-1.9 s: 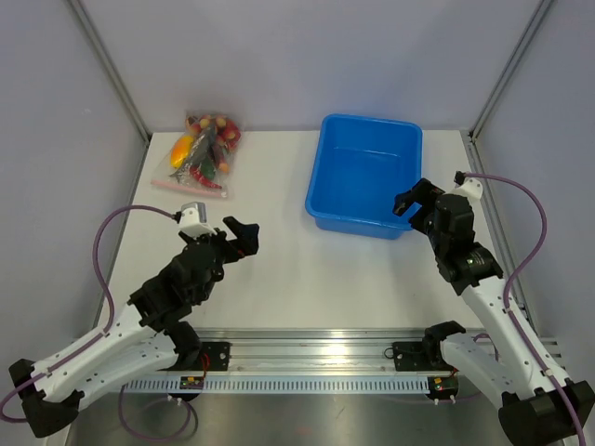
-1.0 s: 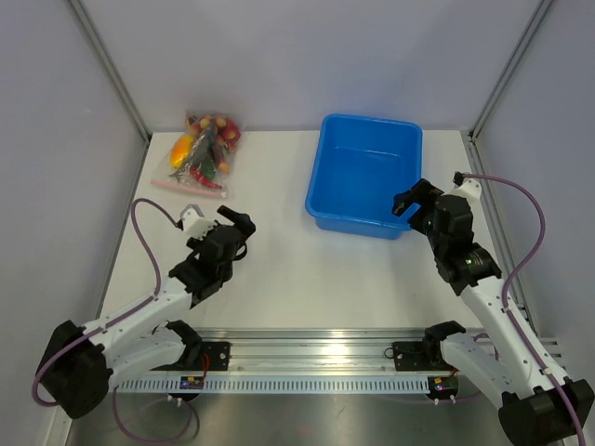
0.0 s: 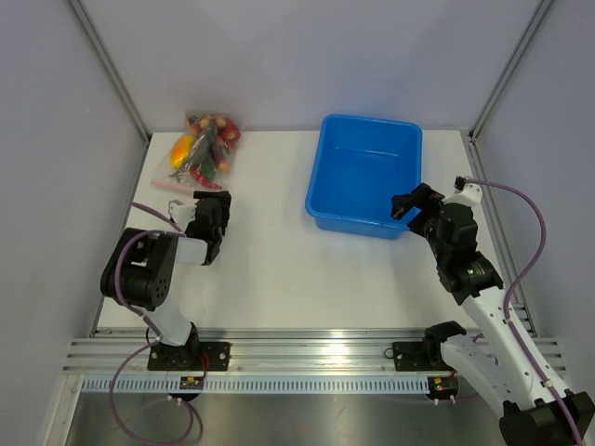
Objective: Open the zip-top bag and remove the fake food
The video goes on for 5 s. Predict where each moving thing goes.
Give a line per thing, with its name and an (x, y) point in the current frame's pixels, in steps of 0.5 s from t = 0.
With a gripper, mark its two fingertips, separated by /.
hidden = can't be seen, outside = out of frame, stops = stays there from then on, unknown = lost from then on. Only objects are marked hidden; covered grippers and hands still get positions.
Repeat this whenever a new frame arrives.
clear zip-top bag of fake food: (199, 156) (199, 156) (199, 156) (200, 156) (201, 157) (204, 164) (212, 177) (219, 190) (221, 201) (224, 207) (230, 213)
robot's left gripper: (221, 214)/(225, 191) (216, 207)/(217, 188) (215, 195)/(216, 182) (216, 191)/(216, 189) (216, 192)/(216, 192) (227, 193)/(227, 193) (236, 195)/(236, 195) (233, 214)/(233, 214) (229, 227)/(229, 227) (230, 230)/(230, 230) (238, 233)/(238, 233)
robot's right gripper: (395, 198)/(421, 211) (394, 198)/(420, 211) (394, 198)/(420, 211) (393, 199)/(419, 211) (391, 199)/(417, 211) (385, 200)/(411, 210) (366, 204)/(390, 209) (335, 213)/(355, 208) (299, 229)/(315, 212) (277, 237)/(289, 213) (261, 253)/(267, 234)

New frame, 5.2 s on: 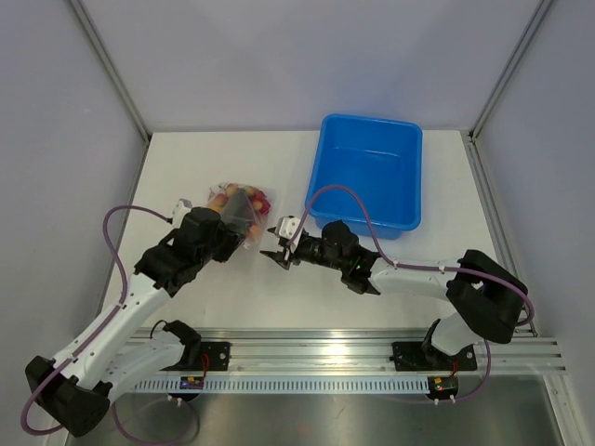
clear zip-top bag of fake food: (234, 216) (237, 217) (238, 217) (238, 217) (239, 218) (242, 219) (249, 224) (256, 227) (259, 231) (261, 234) (264, 235)
robot's left gripper: (243, 236)/(243, 236) (244, 238)/(245, 238) (246, 239)/(246, 239) (248, 238)/(248, 238) (245, 234)/(246, 232) (223, 220)/(244, 210) (236, 213)/(262, 214) (244, 209)/(268, 222) (258, 212)/(281, 231) (263, 211)/(282, 237) (264, 212)/(285, 239)
robot's right gripper: (261, 251)/(267, 231) (255, 258)/(260, 238) (253, 255)/(257, 241) (253, 247)/(253, 246) (254, 243)/(254, 243) (259, 243)/(259, 243) (264, 241)/(264, 241) (273, 239)/(273, 239) (276, 247)/(276, 247) stops

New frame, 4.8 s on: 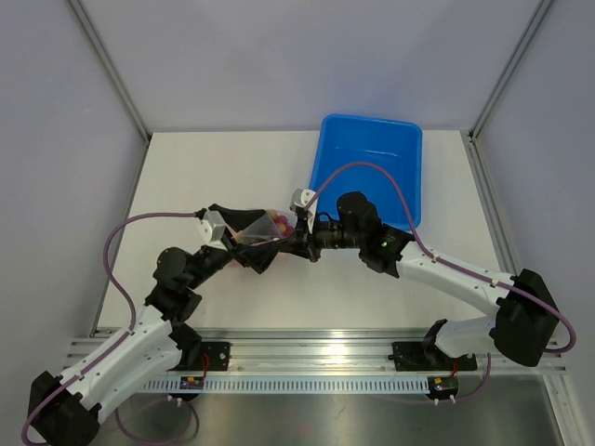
robot's left gripper: (265, 211)/(286, 238) (269, 217)/(284, 239) (278, 227)/(286, 242) (282, 231)/(287, 242) (285, 236)/(287, 240) (285, 236)/(286, 238) (283, 233)/(283, 234) (266, 231)/(267, 232) (246, 242)/(247, 243) (233, 248)/(234, 249) (228, 248)/(229, 249)
robot's right gripper: (278, 248)/(278, 248) (279, 249)/(279, 249) (281, 248)/(281, 248) (281, 248)/(281, 248) (282, 246)/(282, 246) (283, 244)/(283, 244) (289, 236)/(289, 236) (291, 229)/(291, 229) (293, 221)/(293, 221) (299, 210)/(299, 210) (308, 199)/(308, 199)

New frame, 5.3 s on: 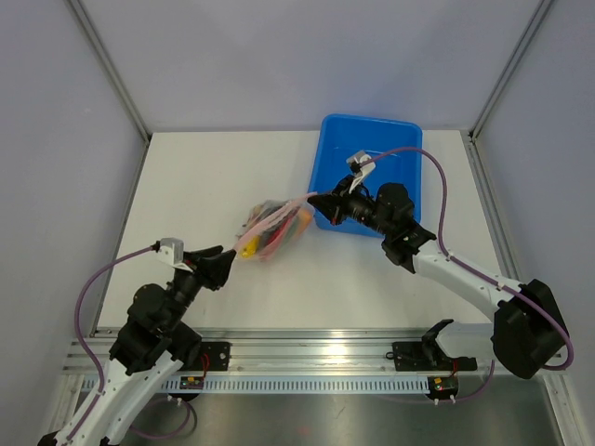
clear zip-top bag of fake food: (274, 229) (275, 234) (277, 234) (277, 234) (276, 234) (274, 233) (274, 237) (270, 235) (262, 230) stops
robot's left gripper: (222, 246)/(234, 250) (226, 226)/(244, 232) (253, 226)/(269, 235) (266, 231)/(274, 237) (268, 231)/(268, 231) (259, 227)/(259, 228) (262, 225)/(262, 225) (251, 217)/(251, 217) (248, 211)/(248, 211) stops
robot's right gripper: (309, 198)/(309, 198) (307, 205)/(307, 205) (307, 205)/(307, 205) (306, 205)/(306, 205) (304, 207)/(305, 207) (303, 210)/(312, 202) (306, 208)/(316, 200) (286, 220)/(306, 209) (269, 232)/(284, 221) (268, 226)/(279, 213) (260, 223)/(269, 210)

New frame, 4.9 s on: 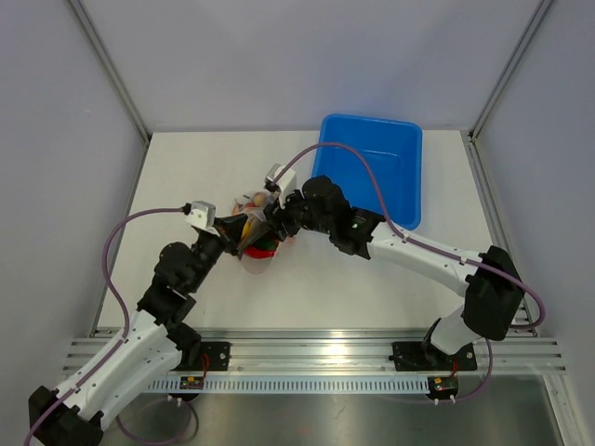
robot's left gripper: (246, 214)/(246, 214) (234, 213)/(245, 216) (223, 217)/(251, 225) (225, 222)/(251, 229) (240, 231)/(263, 238) (239, 232)/(261, 237) (236, 231)/(259, 237) (241, 238)/(263, 245) (245, 240)/(267, 248) (245, 240)/(267, 248) (232, 232)/(257, 242)
robot's right gripper: (261, 224)/(271, 210) (260, 218)/(260, 218) (258, 218)/(258, 218) (259, 217)/(259, 217) (262, 214)/(262, 214) (263, 210)/(263, 210) (263, 211)/(263, 211) stops

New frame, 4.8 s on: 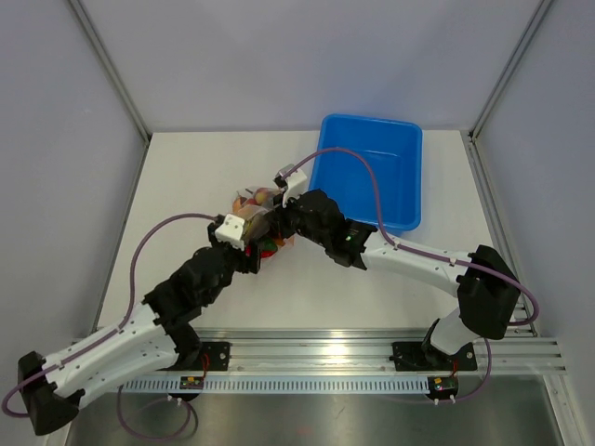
clear zip-top bag of fake food: (261, 225) (262, 225) (263, 228) (264, 225) (261, 224) (251, 224) (217, 222) (207, 227) stops
robot's left gripper: (239, 233)/(263, 242) (232, 228)/(259, 238) (248, 222)/(250, 223) (247, 212)/(247, 212) (237, 212)/(237, 212) (223, 216)/(223, 216) (197, 225)/(197, 225) (209, 221)/(209, 220) (223, 219)/(223, 218) (226, 219)/(226, 218) (230, 220)/(230, 220)
robot's right gripper: (265, 215)/(265, 215) (265, 218)/(265, 218) (267, 221)/(267, 221) (265, 225)/(279, 213) (269, 226)/(282, 215) (264, 218)/(264, 218) (213, 205)/(213, 205) (243, 216)/(254, 207) (262, 215)/(280, 207) (250, 229)/(262, 223) (242, 243)/(254, 240)

